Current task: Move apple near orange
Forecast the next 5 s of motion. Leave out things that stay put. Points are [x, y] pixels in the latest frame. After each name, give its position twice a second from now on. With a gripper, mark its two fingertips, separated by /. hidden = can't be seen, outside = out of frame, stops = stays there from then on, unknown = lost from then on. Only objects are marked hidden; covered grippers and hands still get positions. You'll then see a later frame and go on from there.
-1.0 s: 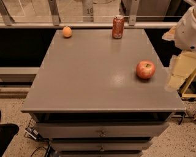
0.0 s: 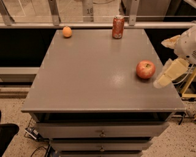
red apple: [145, 70] [145, 70] [145, 70] [145, 70] [144, 71] [142, 73] [141, 73] [140, 72] [137, 65] [127, 47] [113, 33]
robot gripper: [155, 85]/[162, 43] [150, 82]/[161, 46] [146, 85]/[160, 52] [142, 88]/[157, 57] [138, 84]/[151, 61] [136, 79]/[145, 64] [135, 78]/[144, 64] [134, 78]/[143, 63] [132, 70]/[141, 56] [120, 51]/[129, 39] [107, 36]/[115, 26]

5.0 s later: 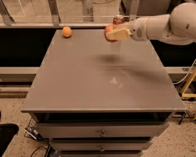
red apple: [113, 33] [103, 29] [100, 27] [96, 25] [92, 25] [88, 26] [85, 31] [84, 33] [83, 33] [82, 33] [81, 32]
robot gripper: [107, 36]/[115, 26] [97, 32]/[105, 23] [94, 29]/[103, 21] [91, 27]/[98, 20] [86, 26]/[94, 20] [83, 27]/[90, 21] [79, 32]/[87, 26] [78, 34]/[86, 28] [77, 34]/[85, 28] [77, 35]/[85, 29] [76, 36]/[84, 29]

